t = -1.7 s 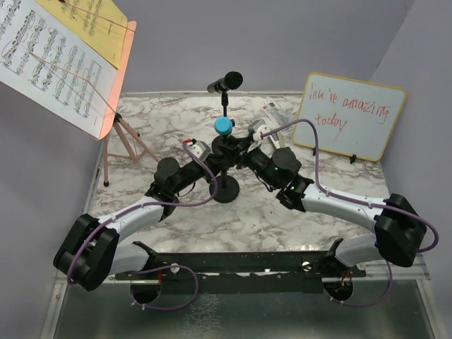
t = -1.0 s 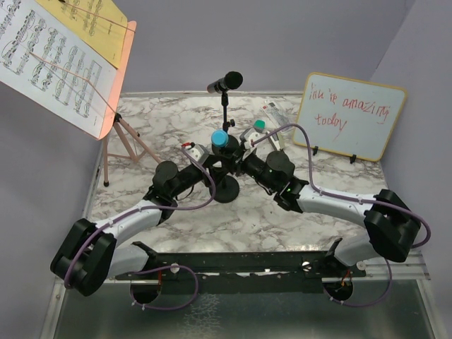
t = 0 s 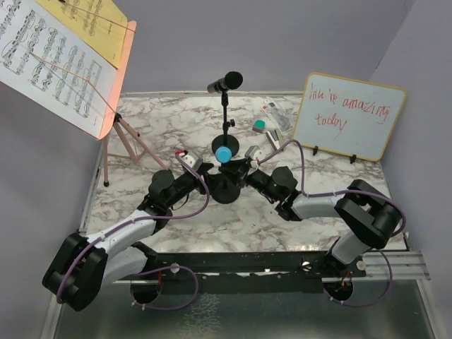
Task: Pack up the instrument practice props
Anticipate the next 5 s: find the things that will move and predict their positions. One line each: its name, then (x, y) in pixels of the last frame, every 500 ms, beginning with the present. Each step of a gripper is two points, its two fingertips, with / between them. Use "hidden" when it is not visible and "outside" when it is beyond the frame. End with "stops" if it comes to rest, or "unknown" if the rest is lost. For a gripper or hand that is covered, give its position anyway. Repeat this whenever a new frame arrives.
black round-base microphone stand: (225, 183) (225, 183) (225, 183) (225, 183) (224, 183) (224, 184) (223, 184) (222, 184) (219, 182) (217, 182) (214, 182)
robot's left gripper: (214, 164)/(225, 174) (208, 158)/(221, 168) (215, 159)/(227, 168) (219, 155)/(230, 165) (223, 160)/(228, 163) (220, 161)/(226, 163) (219, 161)/(226, 162) (216, 161)/(227, 163) (208, 158)/(224, 164) (213, 160)/(227, 167) (216, 163)/(222, 166)
robot's right gripper: (219, 168)/(223, 163) (221, 178)/(233, 162) (236, 180)/(250, 163) (233, 170)/(247, 148) (232, 166)/(246, 145) (230, 162)/(244, 143) (221, 153)/(237, 136) (221, 152)/(231, 143) (224, 154)/(232, 146) (223, 160)/(231, 151) (229, 169)/(236, 160)

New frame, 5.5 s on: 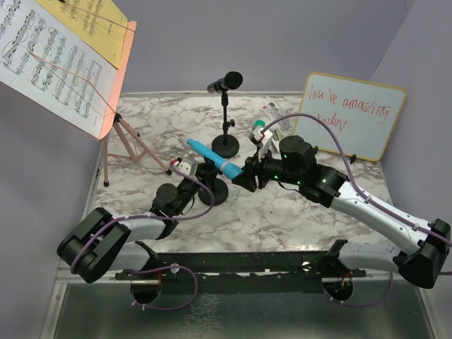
blue toy microphone: (218, 161) (214, 162) (217, 163) (218, 163) (220, 166) (224, 171) (237, 185) (258, 193) (280, 181) (301, 176) (322, 170)
black round-base microphone stand: (212, 182) (213, 182) (214, 182) (214, 182) (214, 182) (213, 182) (206, 180) (195, 176) (197, 176) (205, 178) (212, 179)
robot's left gripper: (212, 161)/(219, 164) (213, 162)/(219, 165) (214, 163)/(220, 166) (214, 162)/(219, 166) (212, 163)/(218, 166) (211, 165)/(217, 167) (208, 164)/(214, 167) (183, 155)/(189, 155) (191, 157)/(198, 158) (210, 160)/(215, 163) (214, 160)/(220, 164)
robot's right gripper: (233, 180)/(240, 172) (224, 168)/(239, 155) (217, 173)/(227, 164) (219, 172)/(226, 166) (224, 179)/(229, 172) (230, 186)/(235, 178) (238, 193)/(243, 186) (258, 212)/(264, 205) (277, 189)/(285, 191) (308, 178)/(312, 187) (321, 171)/(321, 180)

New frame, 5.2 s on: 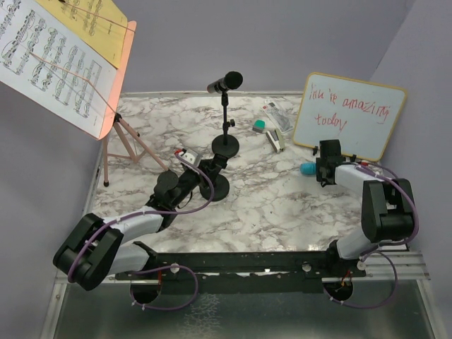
black round-base microphone stand: (215, 180) (215, 179) (215, 178) (215, 179) (215, 179) (215, 179) (222, 178) (249, 171) (278, 171) (299, 174) (297, 174)
robot's left gripper: (213, 160)/(221, 165) (206, 155)/(220, 163) (200, 152)/(217, 160) (198, 152)/(217, 160) (183, 157)/(202, 161) (167, 169)/(187, 167) stops
robot's right gripper: (321, 164)/(321, 173) (322, 151)/(323, 171) (319, 146)/(330, 165) (266, 164)/(283, 164) (225, 177)/(237, 164) (207, 173)/(218, 161) (211, 171)/(217, 165) (250, 162)/(252, 162) (270, 164)/(272, 164) (302, 168)/(303, 168) (287, 172)/(298, 173)

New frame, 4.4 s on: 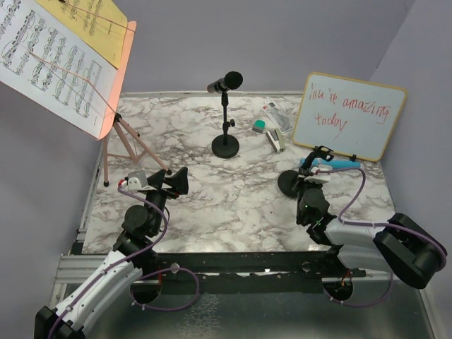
black round-base microphone stand: (299, 174) (297, 174) (295, 174) (313, 171) (343, 180) (359, 188) stops
robot's left gripper: (165, 169)/(186, 167) (164, 169)/(185, 167) (164, 169)/(185, 167) (163, 168)/(184, 166) (162, 168)/(183, 166) (162, 168)/(182, 167) (161, 168)/(182, 167) (164, 169)/(185, 166) (180, 153)/(202, 151) (210, 116)/(232, 120) (220, 106)/(235, 113)
robot's right gripper: (302, 167)/(304, 168) (287, 172)/(298, 173) (288, 169)/(299, 171) (310, 164)/(314, 166) (353, 168)/(356, 172) (364, 180)/(367, 183) (355, 173)/(370, 191) (353, 168)/(368, 192) (332, 167)/(353, 182) (299, 172)/(319, 168) (292, 181)/(310, 171)

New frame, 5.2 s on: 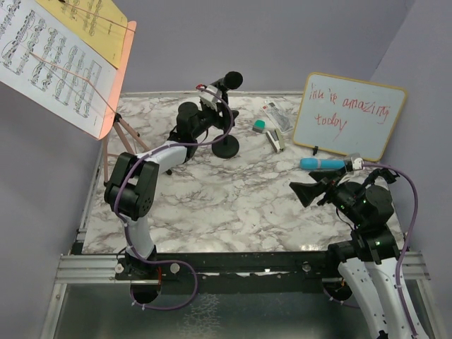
black microphone: (226, 83) (222, 88) (222, 109) (226, 130) (235, 149) (236, 152) (235, 152) (234, 151) (231, 148) (225, 146) (224, 146)
black round-base microphone stand: (225, 133) (223, 136) (225, 160) (228, 179) (232, 189) (233, 191) (232, 191) (231, 190) (229, 189) (225, 187) (225, 187)
robot's left gripper: (225, 104)/(237, 111) (228, 111)/(231, 113) (225, 132)/(227, 134) (240, 158)/(242, 160) (245, 170)/(246, 173) (244, 170)/(245, 173) (244, 170)/(245, 173) (243, 170)/(245, 173) (241, 167)/(242, 170) (234, 164)/(236, 166) (231, 162)/(233, 164)
robot's right gripper: (292, 182)/(309, 172) (288, 183)/(305, 174) (278, 188)/(290, 179) (263, 186)/(270, 178) (246, 188)/(251, 179) (243, 189)/(245, 182) (241, 186)/(241, 183) (241, 186)/(241, 183) (238, 184)/(238, 180) (233, 181)/(233, 177) (232, 178)/(232, 176)

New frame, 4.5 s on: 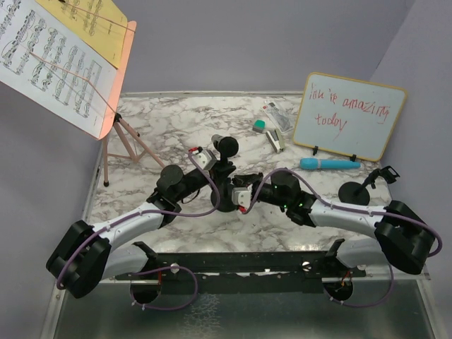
robot's right gripper: (233, 181)/(233, 178) (232, 178)/(232, 176) (233, 186)/(234, 177) (237, 193)/(246, 175) (236, 183)/(244, 179) (232, 178)/(236, 180) (231, 181)/(233, 183) (233, 184)/(234, 185) (233, 185)/(234, 184) (234, 185)/(234, 179) (231, 182)/(231, 178)

